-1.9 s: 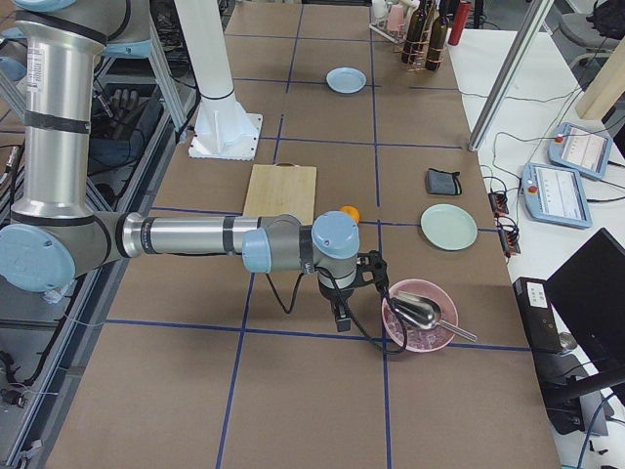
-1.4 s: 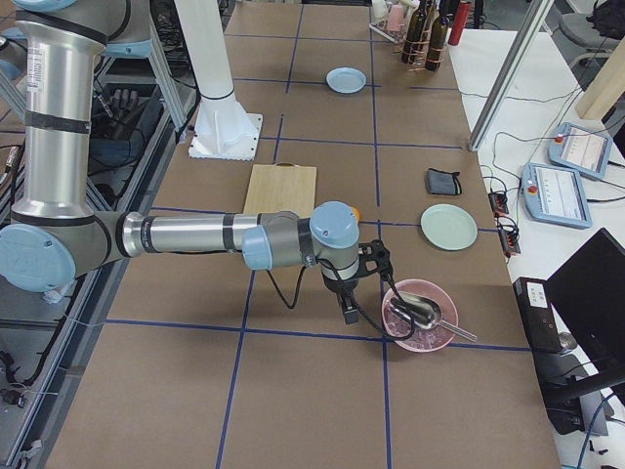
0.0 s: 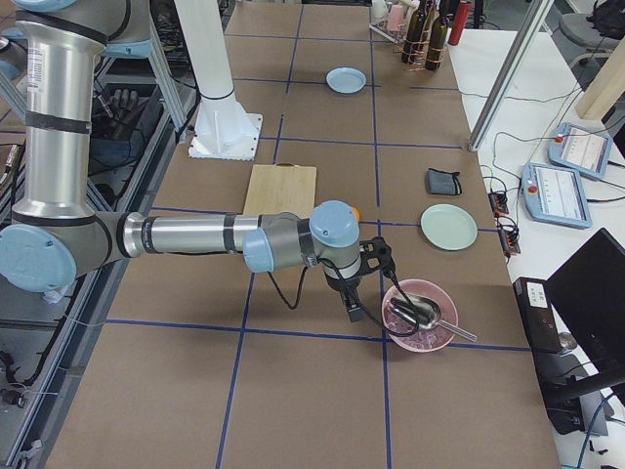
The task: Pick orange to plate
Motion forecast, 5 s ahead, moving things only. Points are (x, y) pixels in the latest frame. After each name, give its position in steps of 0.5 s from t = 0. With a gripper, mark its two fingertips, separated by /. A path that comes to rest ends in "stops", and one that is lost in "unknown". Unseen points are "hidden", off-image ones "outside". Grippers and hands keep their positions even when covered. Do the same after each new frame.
light blue plate: (346, 80) (346, 80) (346, 80) (346, 80) (346, 80) (346, 81) (350, 89) (354, 98) (357, 106) (352, 120) (348, 133)
robot's left gripper: outside/(357, 4) (358, 28)/(351, 34) (350, 55)/(349, 60) (349, 65)/(348, 70) (349, 69)/(348, 73) (348, 71)/(348, 75) (349, 73)/(348, 73) (354, 72)/(354, 73) (359, 97)/(359, 97) (350, 123)/(350, 123) (349, 126)/(348, 126)

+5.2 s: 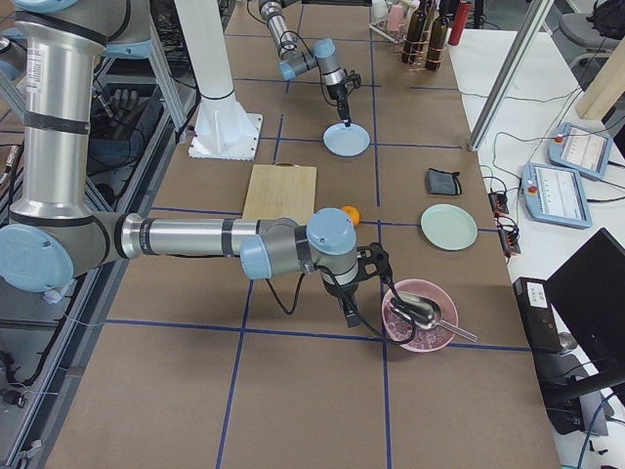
robot's left gripper: (349, 124)/(348, 127) (363, 92)/(357, 102) (378, 36)/(371, 44) outside/(367, 9) outside outside outside stops
robot's right gripper: (341, 287)/(352, 320) (342, 287)/(352, 320) (343, 286)/(354, 318) (343, 286)/(354, 318) (343, 285)/(353, 318) (344, 275)/(355, 308) (350, 254)/(363, 284) (356, 207)/(365, 232) (347, 199)/(353, 220) (346, 203)/(351, 222) (348, 204)/(354, 223)

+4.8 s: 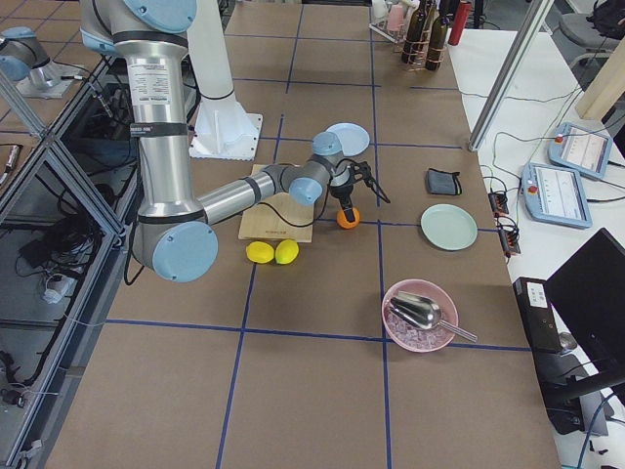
orange: (348, 217) (348, 216) (349, 215) (353, 190) (355, 157) (350, 141) (347, 135) stops
robot's right gripper: (347, 202)/(352, 222) (348, 207)/(354, 226) (346, 211)/(352, 228) (354, 190)/(358, 205) (358, 142)/(358, 155) (352, 129)/(350, 140) (348, 134)/(346, 145) (348, 129)/(346, 142) (362, 122)/(361, 137) (379, 150)/(386, 167) (383, 212)/(398, 234)

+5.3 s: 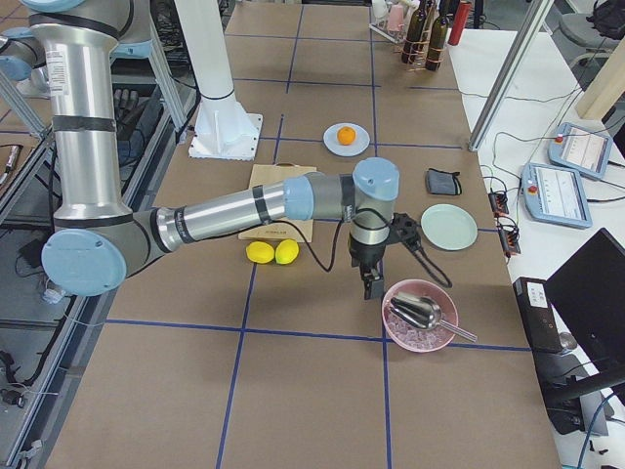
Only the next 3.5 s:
robot's right gripper: (356, 266)/(369, 295) (324, 298)/(328, 332) stops

